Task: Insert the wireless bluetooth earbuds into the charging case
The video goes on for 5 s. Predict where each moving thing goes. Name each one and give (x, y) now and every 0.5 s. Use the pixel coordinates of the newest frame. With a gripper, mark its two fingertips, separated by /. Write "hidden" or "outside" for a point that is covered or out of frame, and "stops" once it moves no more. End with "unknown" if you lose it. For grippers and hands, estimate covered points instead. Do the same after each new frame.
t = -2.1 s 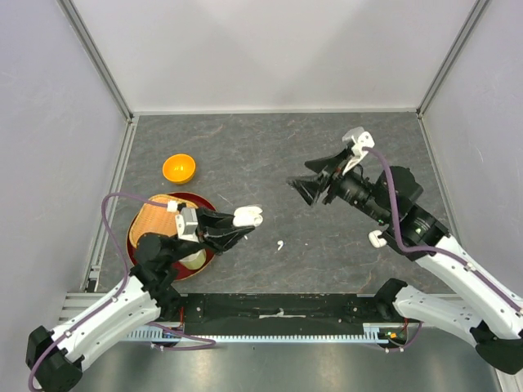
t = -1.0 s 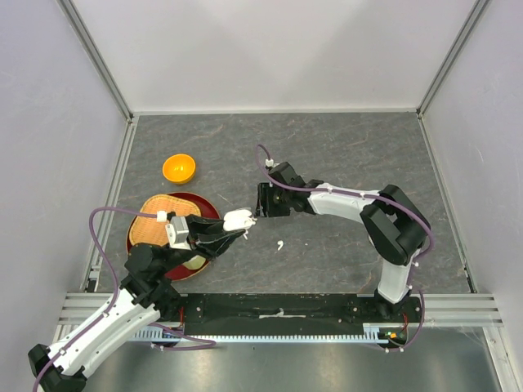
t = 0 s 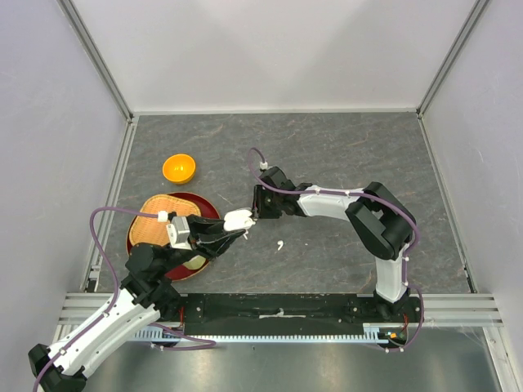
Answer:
white clip-style earbud: (254, 219) (278, 216) (302, 214) (318, 224) stops
robot's right gripper: (252, 216)/(260, 216) (261, 217)/(264, 217) (307, 212)/(309, 213) (320, 220)/(325, 223) (322, 213)/(329, 218) (327, 204)/(336, 206) (321, 215)/(329, 216) (321, 219)/(328, 219) (319, 220)/(326, 220) stops

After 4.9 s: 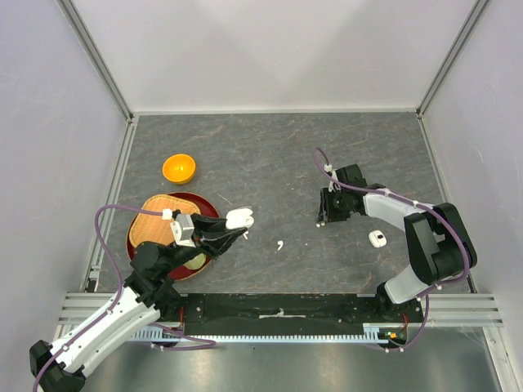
oval white charging case: (239, 218) (239, 219) (240, 219) (240, 219) (240, 219) (240, 219) (240, 219) (240, 219) (248, 221) (256, 226) (260, 230)
white clip-style earbud: (320, 225) (320, 225) (321, 227) (322, 229) (322, 230) (322, 230) (324, 232) (314, 215) (296, 208) (280, 215) (265, 225)
robot's left gripper: (243, 220)/(246, 226) (243, 220)/(246, 226) (243, 220)/(246, 227) (243, 220)/(246, 227) (243, 220)/(247, 227) (243, 220)/(247, 227) (243, 221)/(247, 227) (244, 221)/(247, 227) (250, 223)/(253, 229) (260, 229)/(261, 237) (264, 232)/(265, 240)
robot's right gripper: (318, 221)/(324, 221) (318, 223)/(323, 223) (320, 224)/(322, 224) (321, 226)/(323, 226) (320, 226)/(324, 226) (320, 226)/(323, 226) (323, 227)/(323, 227) (314, 210)/(314, 210) (298, 196)/(298, 196) (280, 209)/(280, 209) (265, 223)/(265, 223)

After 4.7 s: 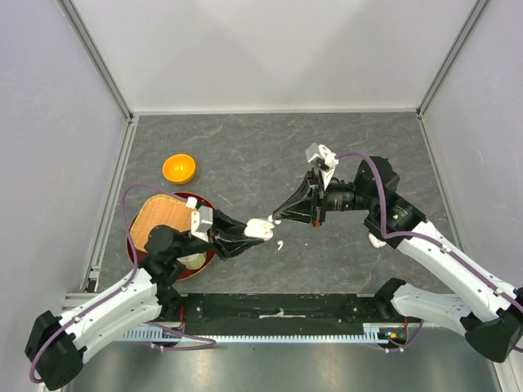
white clip-style earbud: (274, 220) (259, 229) (255, 228) (253, 228) (250, 228) (249, 227) (250, 229) stops
robot's right gripper: (274, 214)/(274, 214) (260, 227)/(260, 227) (254, 229)/(254, 229) (253, 227)/(253, 227) (253, 229)/(254, 221) (253, 222)/(253, 221) (252, 224)/(252, 224) (254, 226)/(254, 226) (255, 229)/(255, 224) (258, 230)/(259, 218) (273, 191)/(291, 171)

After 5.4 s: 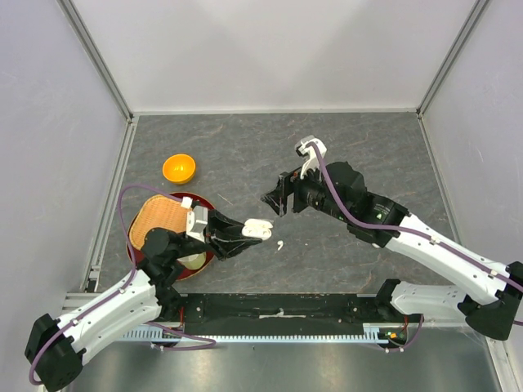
oval white charging case: (257, 229) (257, 230) (264, 216) (294, 202) (299, 206) (298, 208) (297, 210) stops
robot's left gripper: (260, 230)/(261, 238) (260, 228)/(261, 235) (267, 215)/(269, 221) (295, 205)/(299, 206) (299, 209)/(304, 209) (299, 211)/(304, 211) (297, 213)/(303, 212) (288, 211)/(299, 211) (275, 201)/(289, 202) (255, 190)/(270, 193) (244, 193)/(260, 198)
robot's right gripper: (263, 196)/(282, 184) (257, 215)/(274, 203) (286, 198)/(312, 193) (336, 189)/(361, 199) (336, 192)/(362, 202) (333, 194)/(360, 203) (331, 194)/(358, 203) (334, 194)/(361, 203) (345, 191)/(372, 203) (367, 200)/(390, 218) (378, 221)/(399, 241)

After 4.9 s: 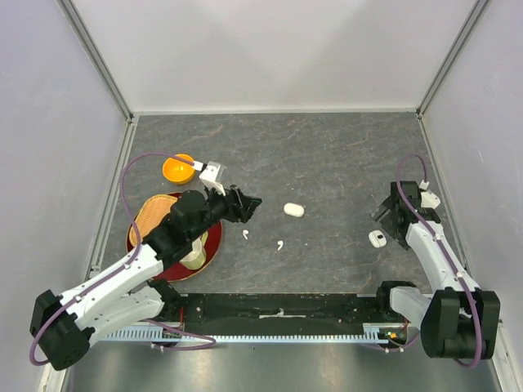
squarish white charging case: (377, 238) (376, 238) (359, 229) (348, 222) (346, 220) (346, 220) (343, 220) (339, 219) (335, 217) stops
robot's left gripper: (244, 193)/(260, 198) (234, 192)/(252, 197) (234, 194)/(252, 199) (235, 195)/(253, 200) (234, 198)/(254, 204) (233, 198)/(253, 204) (230, 198)/(249, 203) (230, 199)/(250, 204) (232, 200)/(252, 205) stops
robot's right gripper: (378, 221)/(399, 240) (368, 224)/(387, 244) (355, 217)/(370, 234) (326, 217)/(343, 231) (337, 206)/(359, 216) (337, 212)/(361, 220) (327, 213)/(349, 221) (316, 218)/(337, 226) (316, 208)/(338, 209) (325, 207)/(348, 200) (323, 218)/(343, 209)

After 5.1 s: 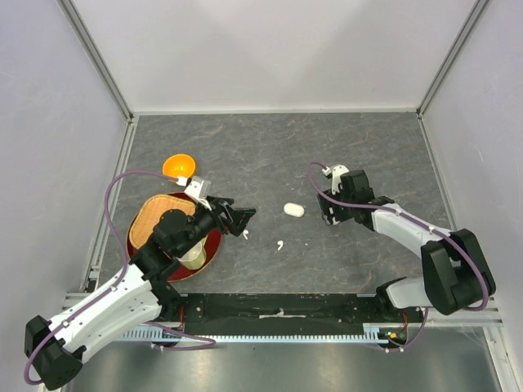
squarish white charging case: (332, 217) (332, 217) (331, 217) (330, 217) (328, 214) (313, 196) (300, 198) (293, 208) (288, 214) (283, 215) (280, 216)
robot's left gripper: (234, 200)/(254, 208) (234, 200)/(254, 209) (234, 200)/(253, 209) (233, 200)/(253, 209) (233, 201)/(253, 210) (237, 199)/(256, 209) (246, 200)/(264, 211) (259, 201)/(274, 214) (268, 205)/(282, 216) (274, 212)/(286, 219) (278, 217)/(283, 220)
robot's right gripper: (323, 217)/(342, 209) (325, 220)/(342, 212) (325, 222)/(340, 216) (324, 222)/(339, 216) (323, 218)/(334, 213) (308, 201)/(318, 195) (296, 207)/(303, 195) (291, 218)/(297, 203) (283, 226)/(288, 211) (275, 229)/(280, 213) (274, 226)/(280, 211)

